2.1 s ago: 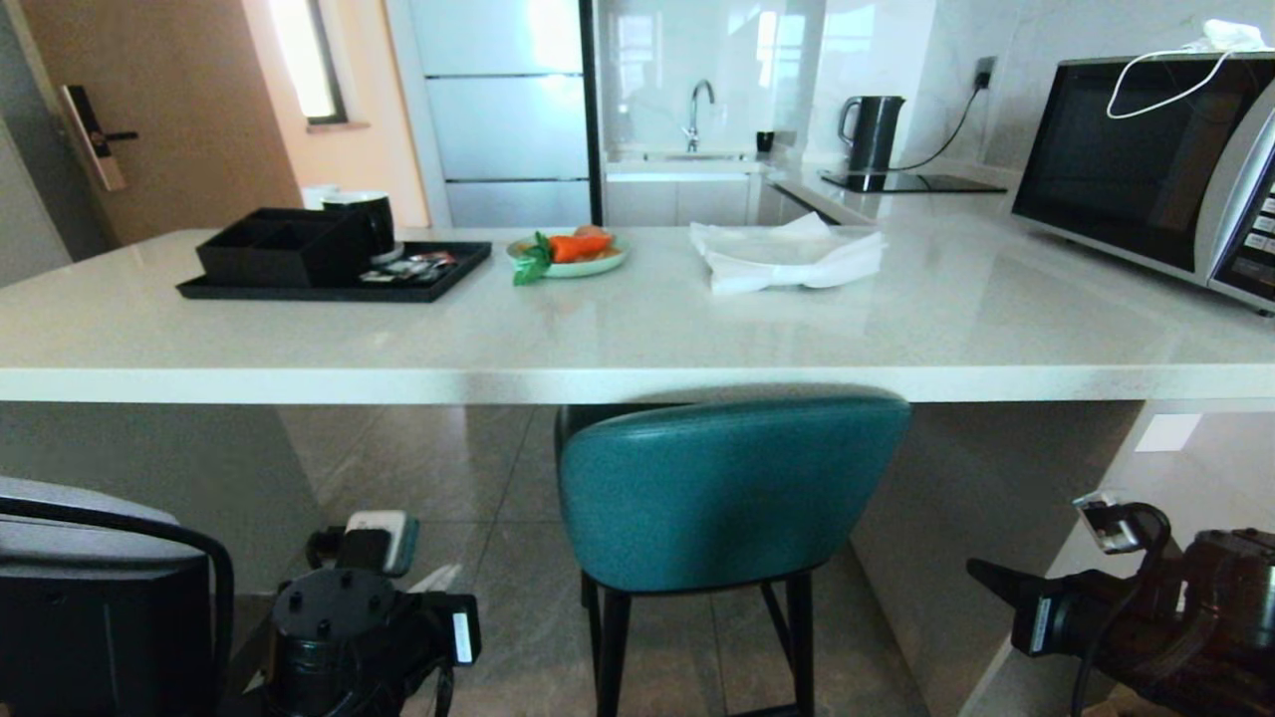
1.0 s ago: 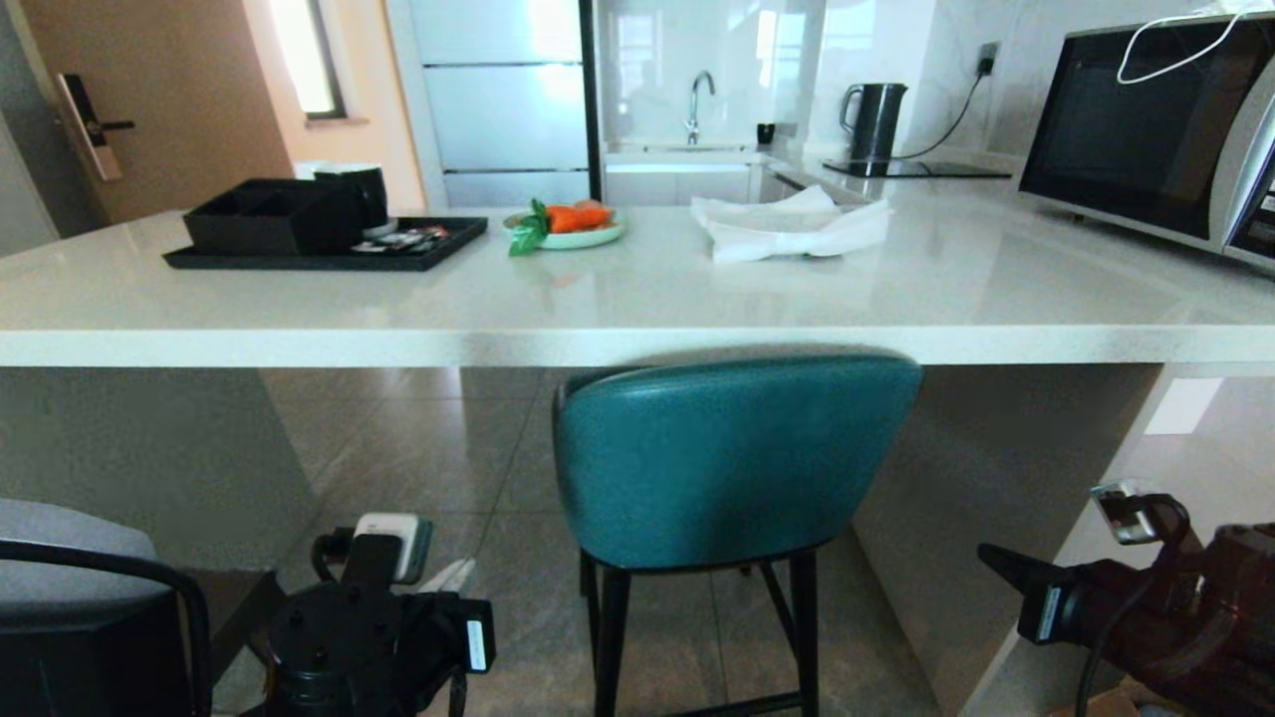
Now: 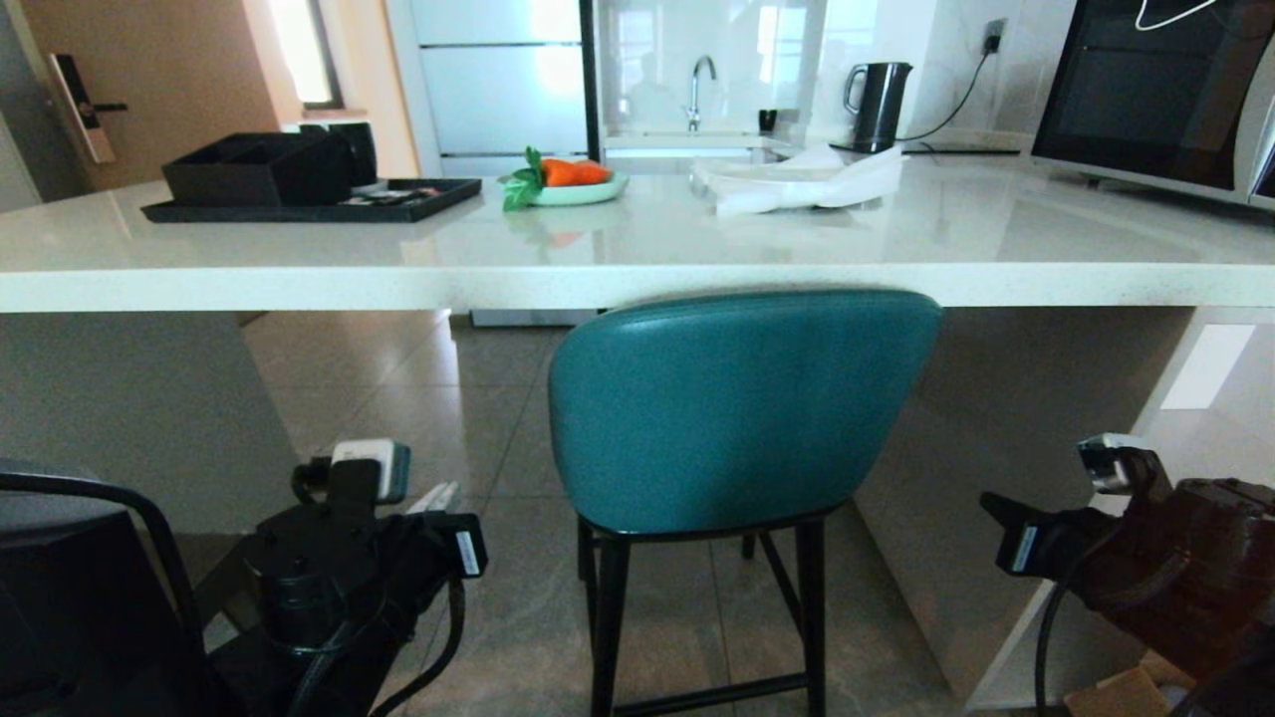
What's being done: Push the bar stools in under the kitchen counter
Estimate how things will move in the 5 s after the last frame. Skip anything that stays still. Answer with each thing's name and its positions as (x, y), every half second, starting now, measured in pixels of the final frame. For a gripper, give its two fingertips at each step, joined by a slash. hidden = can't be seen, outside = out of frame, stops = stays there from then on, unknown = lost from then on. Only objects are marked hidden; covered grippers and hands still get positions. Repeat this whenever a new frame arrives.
teal bar stool: (733, 468) (733, 468) (733, 468) (733, 468) (733, 468) (733, 468) (730, 471) (715, 482) stops
robot's left gripper: (468, 472)/(471, 472) (491, 442)/(494, 442) (486, 393)/(489, 393) (500, 394)/(503, 394) (534, 376)/(537, 376) (558, 369)/(561, 369) (566, 371)/(569, 371) (555, 366)/(559, 366) (547, 364)/(550, 364) (574, 376)/(578, 376) (595, 413)/(599, 414)
robot's right gripper: (989, 473)/(992, 473) (950, 431)/(952, 431) (936, 365)/(938, 365) (907, 349)/(908, 349) (884, 337)/(885, 337) (873, 332)/(874, 332) (870, 342)/(871, 341) (844, 349)/(846, 348) (839, 355)/(841, 354) (850, 358)/(851, 357) (861, 367)/(863, 367)

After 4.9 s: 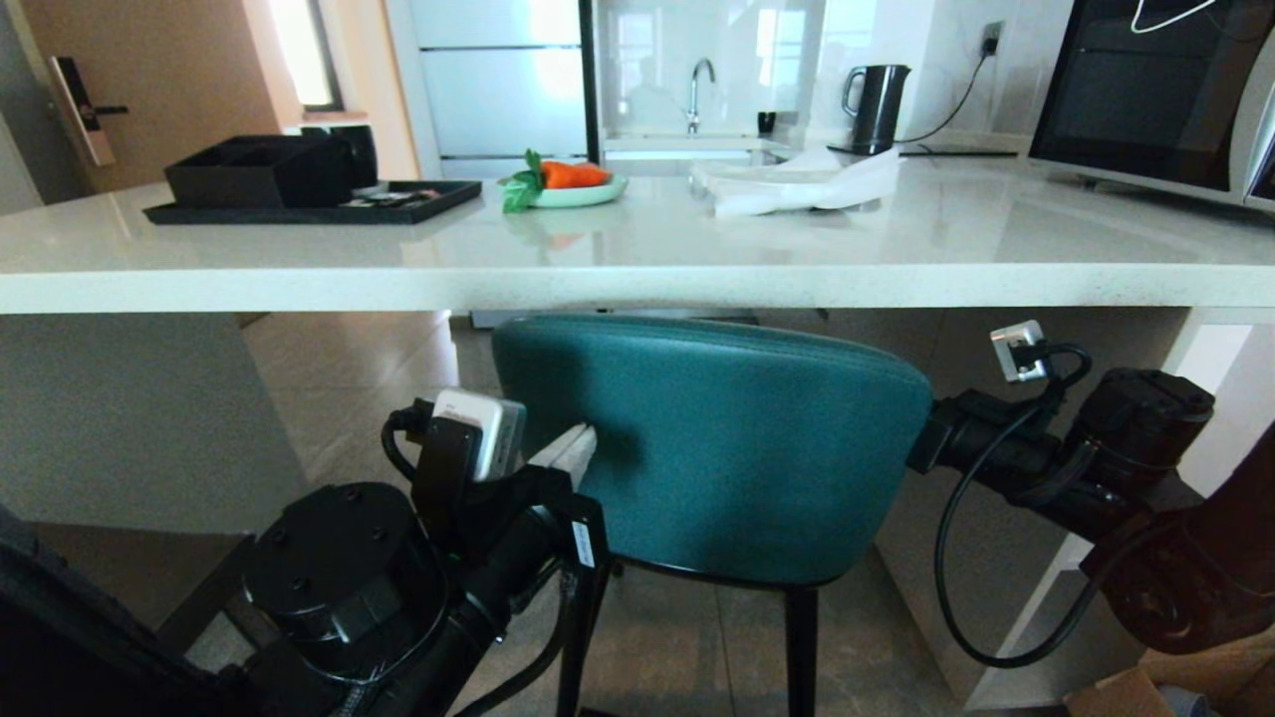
teal bar stool: (709, 490) (709, 490) (709, 490) (709, 490) (714, 494) (719, 499) (724, 503) (727, 505) stops
gray bar stool: (159, 623) (159, 623) (159, 623) (159, 623) (159, 623) (159, 623) (159, 623) (159, 623) (159, 623) (165, 615) (172, 600)
robot's left gripper: (604, 413)/(608, 414) (494, 448)/(497, 448) (421, 376)/(424, 377) (494, 343)/(496, 344) (544, 347)/(546, 347) (577, 354)/(580, 355) (564, 389)/(567, 390) stops

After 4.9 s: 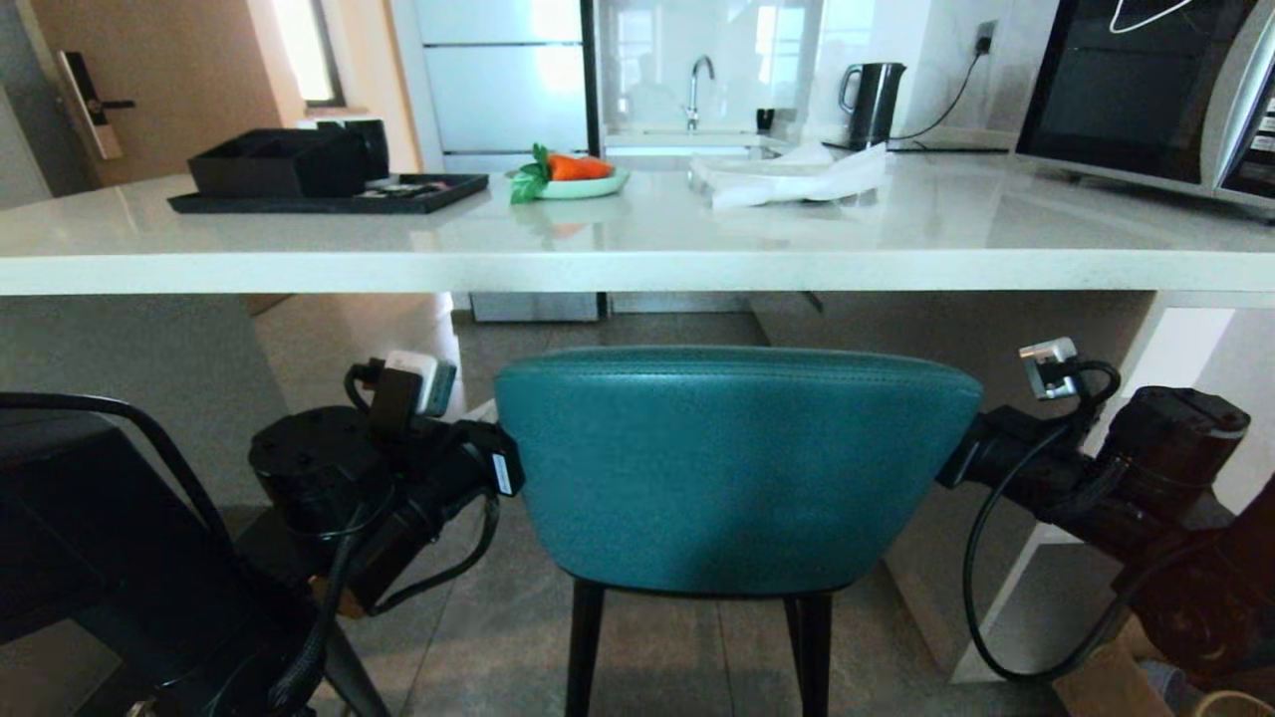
gray bar stool: (169, 607) (178, 581) (187, 555) (195, 534) (198, 521) stops
robot's left gripper: (565, 389)/(568, 390) (569, 390)/(572, 391) (569, 390)/(572, 391) (569, 391)/(572, 392) (569, 391)/(572, 392) (571, 391)/(574, 392) (573, 388)/(576, 388) (571, 398)/(574, 399) (530, 376)/(533, 377) (405, 350)/(408, 351) (289, 300)/(292, 299)
robot's right gripper: (871, 386)/(873, 385) (871, 386)/(873, 385) (871, 386)/(873, 386) (871, 387)/(873, 386) (872, 387)/(873, 386) (869, 382)/(870, 382) (862, 375)/(864, 374) (897, 373)/(899, 372) (924, 368)/(925, 368) (1023, 336)/(1025, 336) (1164, 254)/(1166, 254)

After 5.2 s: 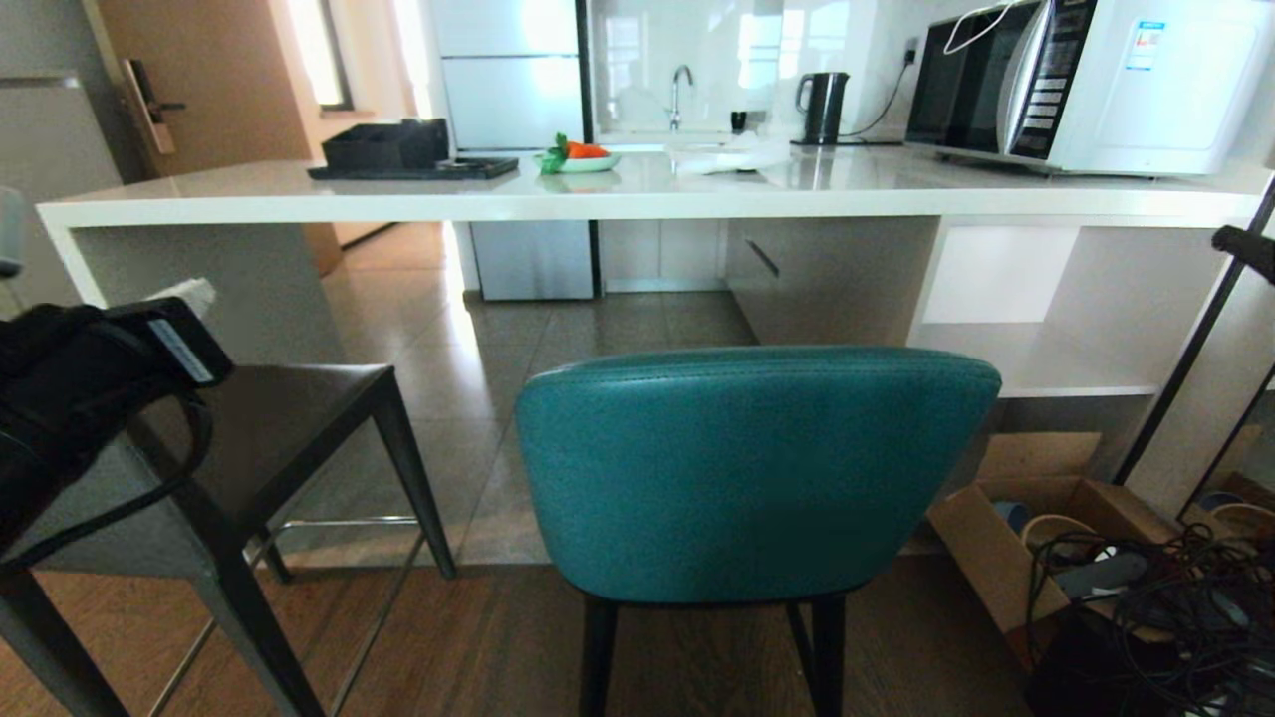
robot's left gripper: (219, 263)/(223, 262) outside outside outside outside outside outside outside outside stops
robot's right gripper: (1233, 203)/(1234, 204) outside outside outside outside outside outside outside outside stops

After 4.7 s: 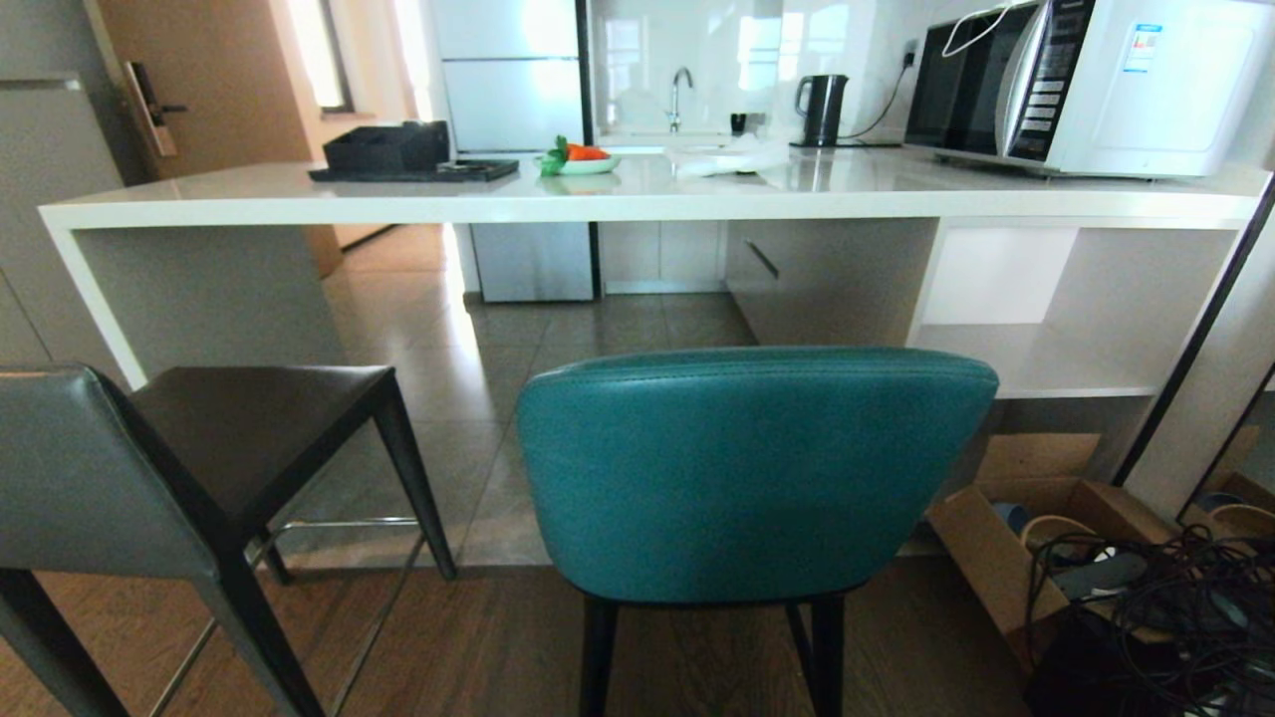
teal bar stool: (749, 508) (770, 506) (867, 506) (949, 507) (1004, 509) (1041, 511) (1071, 512) (1095, 512) (1112, 512) stops
gray bar stool: (199, 518) (203, 522) (233, 518) (268, 518) (321, 519) (392, 521) (479, 521) (588, 520) (657, 520) stops

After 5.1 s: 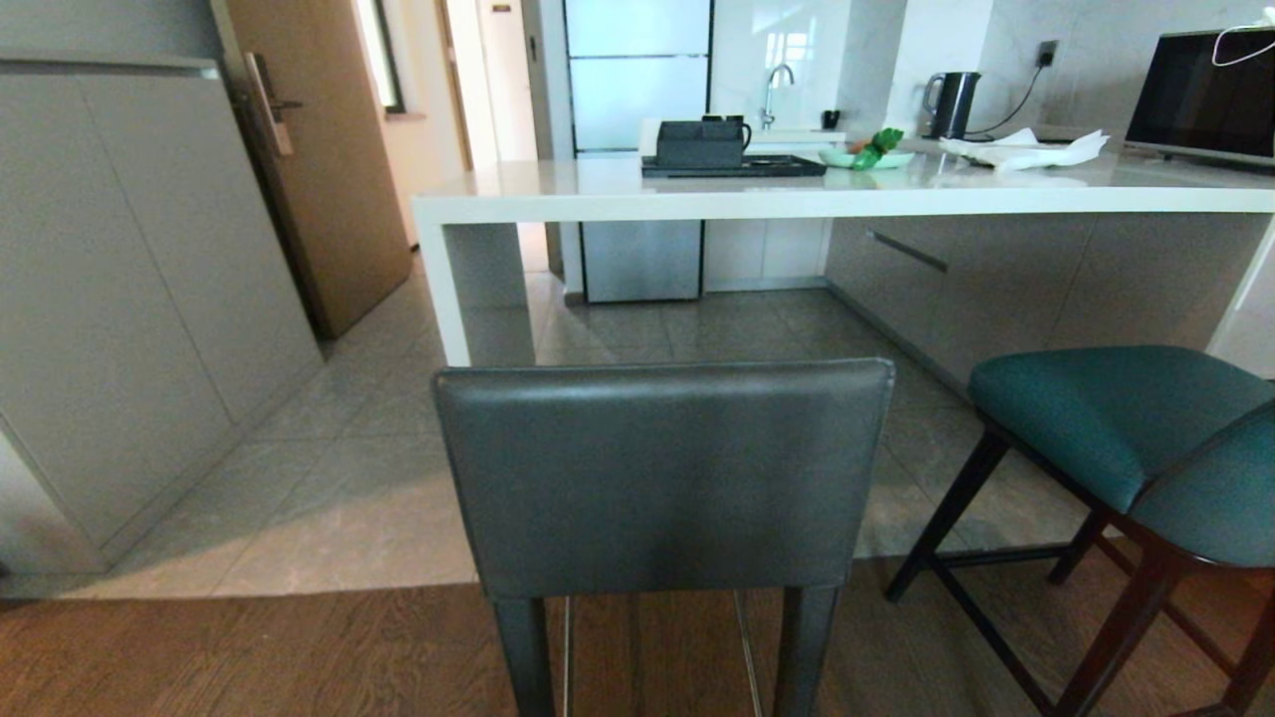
robot's left gripper: outside (4, 643)/(9, 644) (207, 423)/(211, 423) (346, 405)/(350, 405) (400, 435)/(403, 435) (428, 436)/(431, 436) (437, 425)/(439, 425) (468, 420)/(471, 420) (485, 413)/(488, 413) stops
robot's right gripper: outside outside outside (1168, 377)/(1172, 377) (1064, 362)/(1067, 362) (998, 370)/(1001, 370) (970, 367)/(973, 367) (933, 368)/(936, 367) (908, 371)/(911, 371) (903, 375)/(906, 374) (884, 327)/(887, 326)

